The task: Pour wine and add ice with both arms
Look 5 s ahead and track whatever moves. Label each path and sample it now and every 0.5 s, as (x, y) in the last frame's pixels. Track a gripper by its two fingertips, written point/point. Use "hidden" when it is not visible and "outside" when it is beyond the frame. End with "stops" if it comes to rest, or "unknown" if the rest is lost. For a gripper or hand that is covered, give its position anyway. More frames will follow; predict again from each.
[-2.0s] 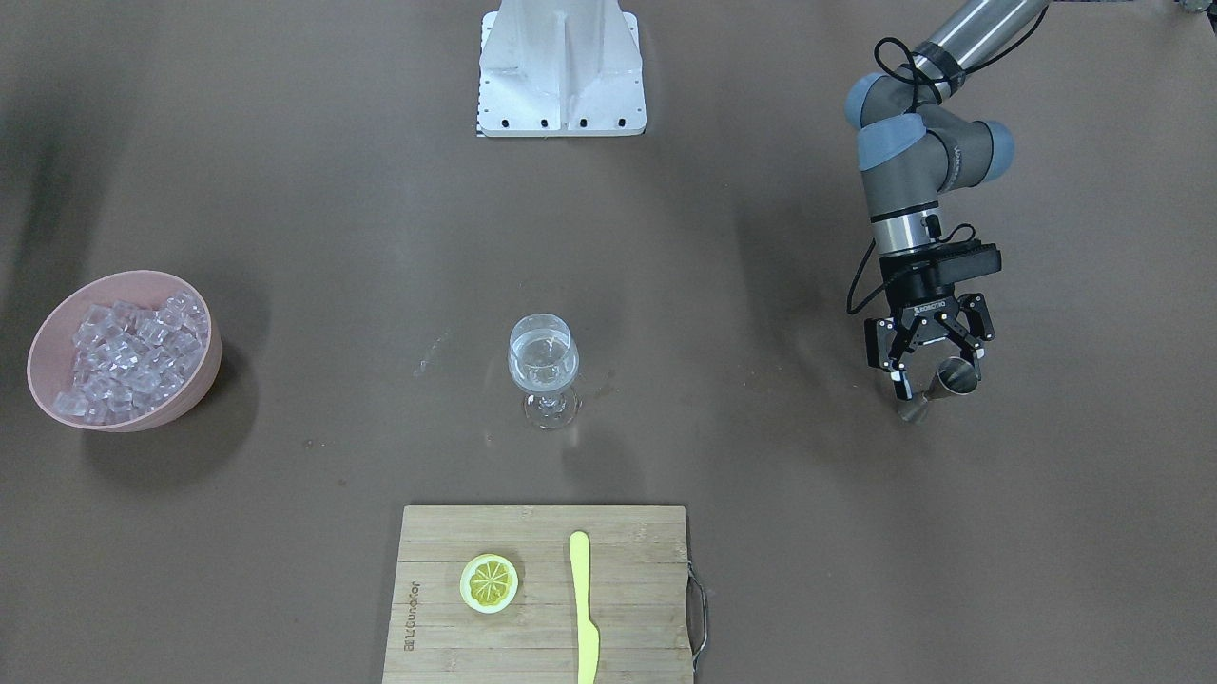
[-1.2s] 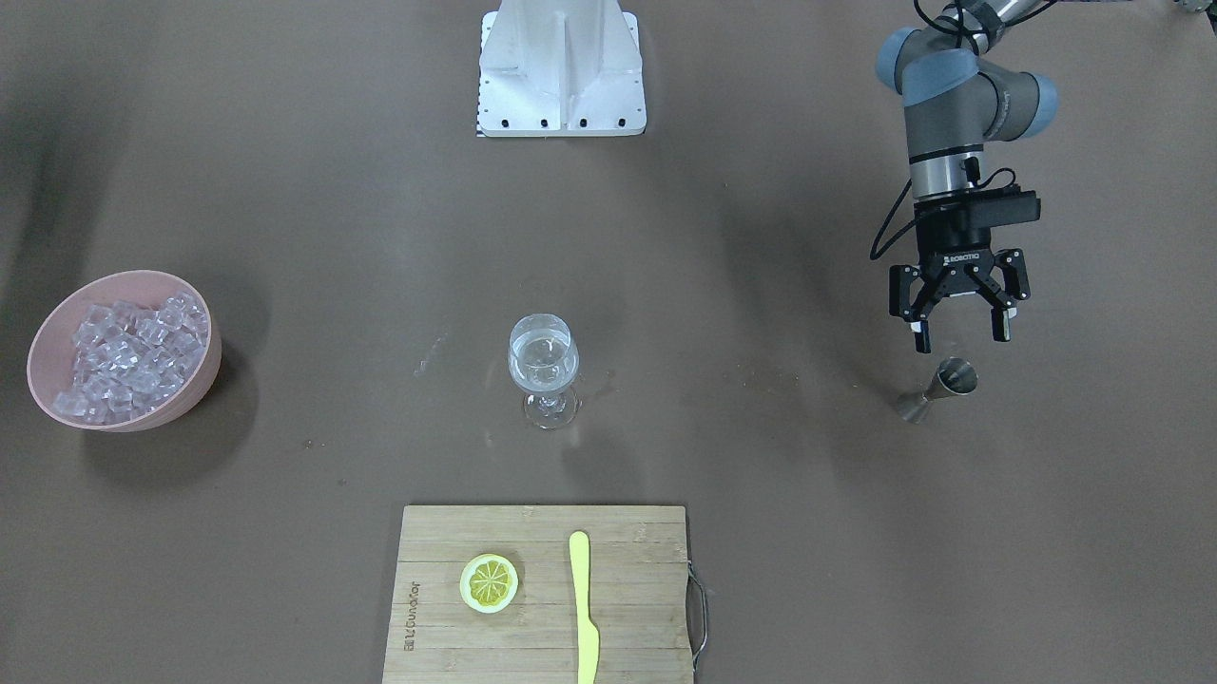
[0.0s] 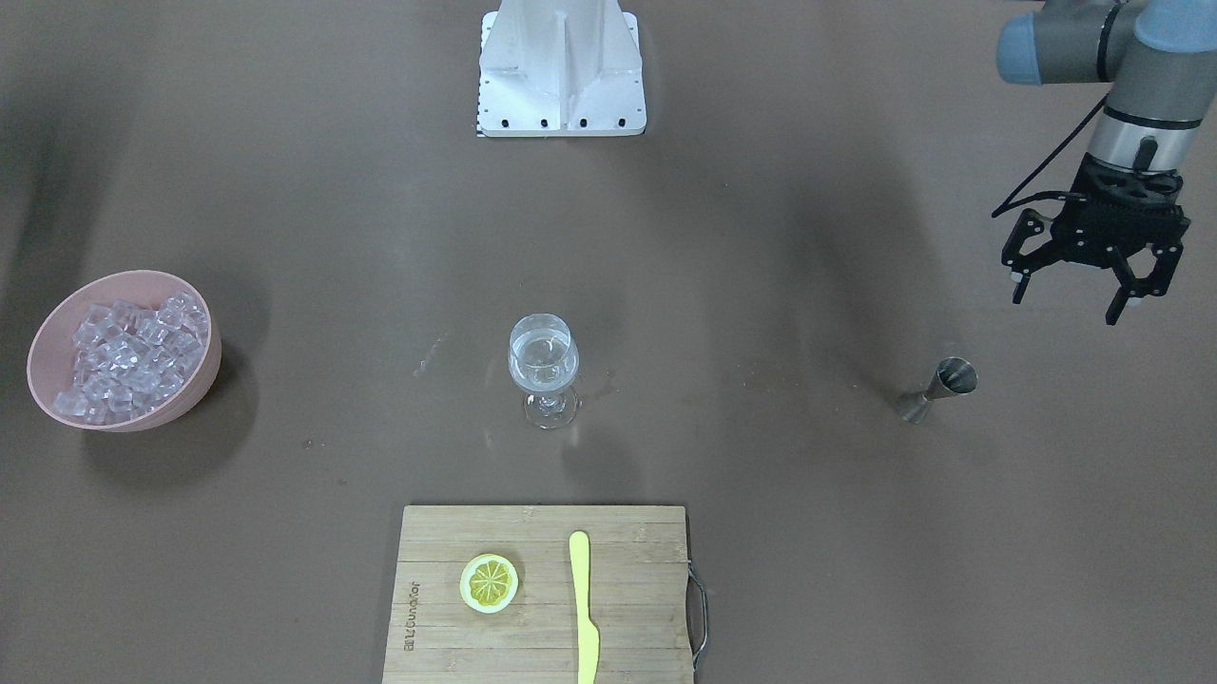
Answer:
robot's left gripper: (1097, 323)/(1011, 305) outside/(1135, 264) outside outside stops
robot's right gripper: outside outside outside outside (13, 303)/outside (152, 336)/(76, 325) (169, 339)/(89, 332) (154, 343)/(96, 341) (131, 351)/(103, 350) (136, 351)/(84, 351) (138, 357)/(88, 357)

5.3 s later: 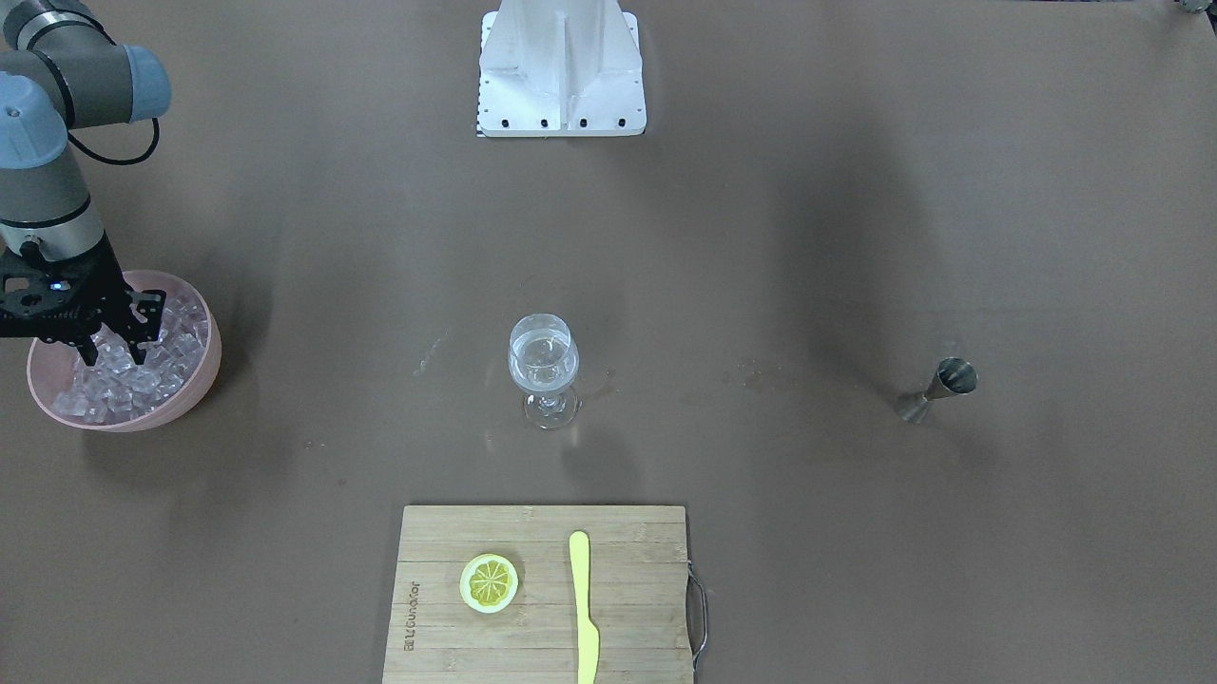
clear ice cube: (112, 355) (101, 352) (111, 348) (174, 338) (280, 318) (401, 309) (511, 315) (534, 326) (541, 350) stops
robot's right gripper: (139, 360)/(92, 361) (124, 362)/(98, 363) (117, 352)/(88, 354) (189, 343)/(161, 344) (340, 316)/(315, 312) (480, 322)/(455, 316) (527, 332)/(502, 324) (544, 336)/(517, 327) (567, 336)/(494, 315) (495, 313)/(408, 297) (256, 284)/(158, 284)

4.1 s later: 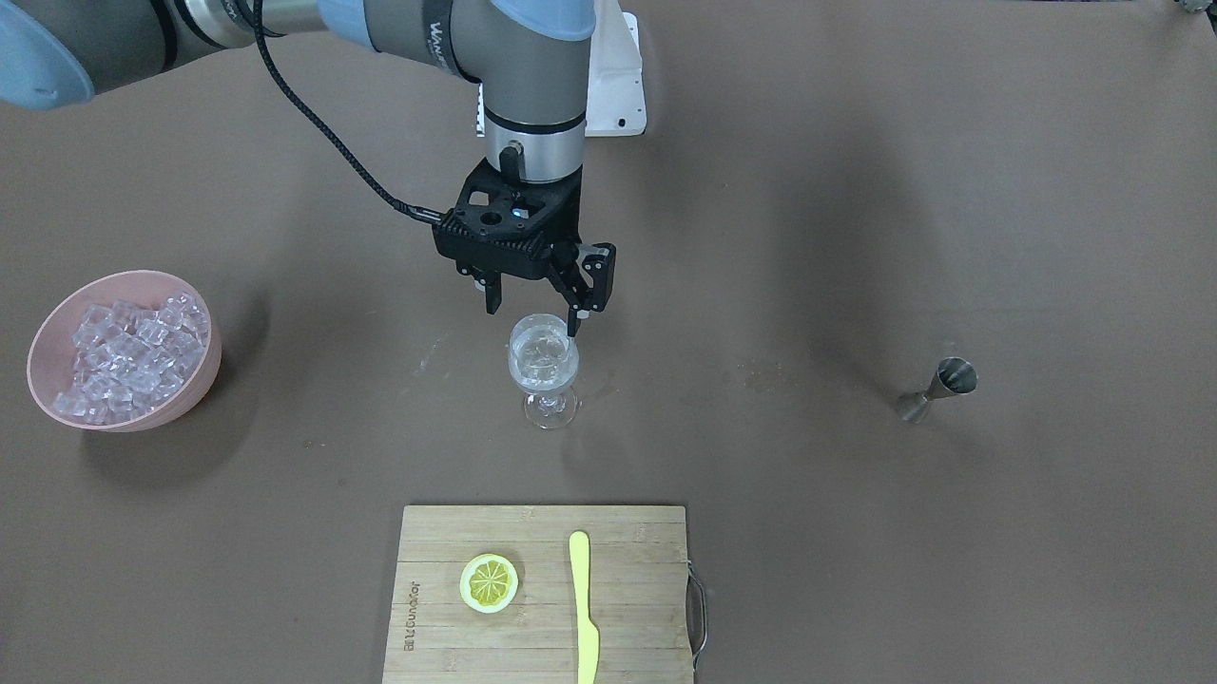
robot's right gripper: (571, 333)/(490, 310) (464, 308)/(375, 294) (223, 283)/(123, 284) (12, 271)/outside outside outside outside outside outside stops

